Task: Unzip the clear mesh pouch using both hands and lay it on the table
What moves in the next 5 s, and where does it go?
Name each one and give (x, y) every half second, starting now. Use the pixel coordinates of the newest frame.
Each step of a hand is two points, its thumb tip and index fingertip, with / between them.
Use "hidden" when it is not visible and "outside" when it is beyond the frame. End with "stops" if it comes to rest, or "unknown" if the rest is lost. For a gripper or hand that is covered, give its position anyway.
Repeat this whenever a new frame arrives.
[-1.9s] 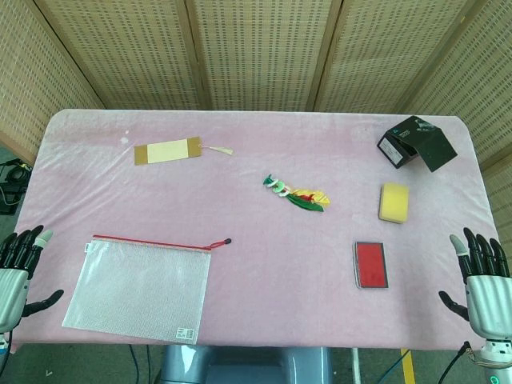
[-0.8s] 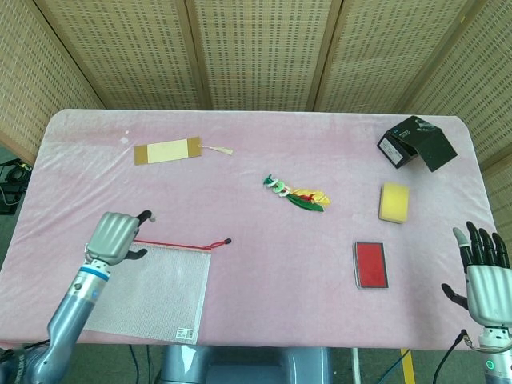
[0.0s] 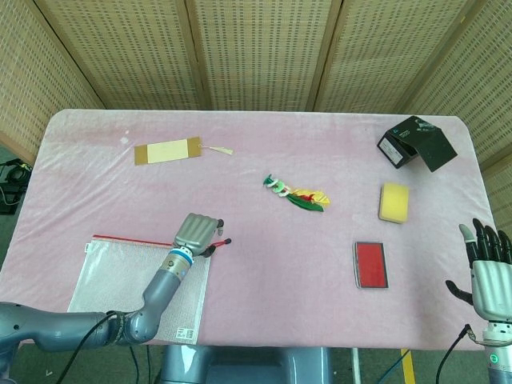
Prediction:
clear mesh pouch with red zipper: (141, 289) (141, 289) (141, 289) (141, 289) (143, 288) (153, 281) (168, 272) (195, 258) (205, 254) (212, 252) (219, 249)
left robot hand: (214, 247)/(221, 234) (217, 247)/(222, 238) (216, 247)/(222, 238) (218, 246)/(222, 239) (218, 243)/(221, 239) (221, 233)/(224, 229) (228, 221)/(231, 218) (244, 211)/(248, 208) (255, 208)/(258, 205) (263, 206)/(266, 202) (267, 206)/(270, 202)
right robot hand: (447, 282)/(461, 226) (449, 280)/(463, 224) (448, 281)/(462, 224) (449, 280)/(463, 224) (446, 280)/(460, 223) (435, 275)/(446, 219) (408, 261)/(411, 214) (349, 256)/(344, 222) (302, 247)/(299, 218) (281, 235)/(281, 209) (267, 233)/(277, 203)

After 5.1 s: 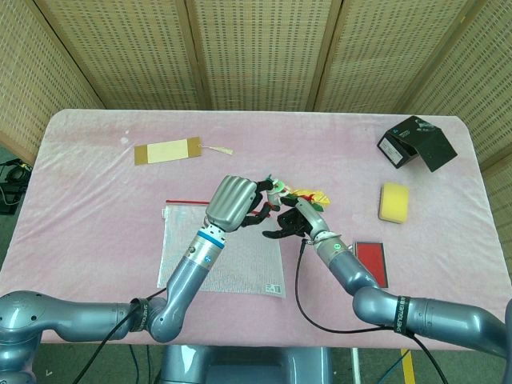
clear mesh pouch with red zipper: (221, 249) (224, 247) (226, 247) (234, 245) (250, 242) (260, 238) (268, 224) (270, 204) (277, 194) (279, 196) (292, 194)
left robot hand: (268, 206)/(271, 202) (267, 205)/(270, 201) (262, 204)/(265, 200) (248, 200)/(251, 195) (239, 197)/(240, 193) (234, 196)/(235, 192) (216, 188)/(218, 184) (187, 177)/(189, 173) (172, 170)/(173, 166) (171, 169)/(172, 166) (170, 182)/(159, 124)
right robot hand: (264, 233)/(277, 202) (267, 221)/(273, 205) (268, 219)/(271, 212) (272, 212)/(277, 204) (275, 205)/(277, 197) (280, 198)/(281, 189) (293, 184)/(298, 174) (311, 171)/(318, 160) (328, 163)/(338, 152) (330, 164)/(340, 154) (330, 185)/(356, 132)

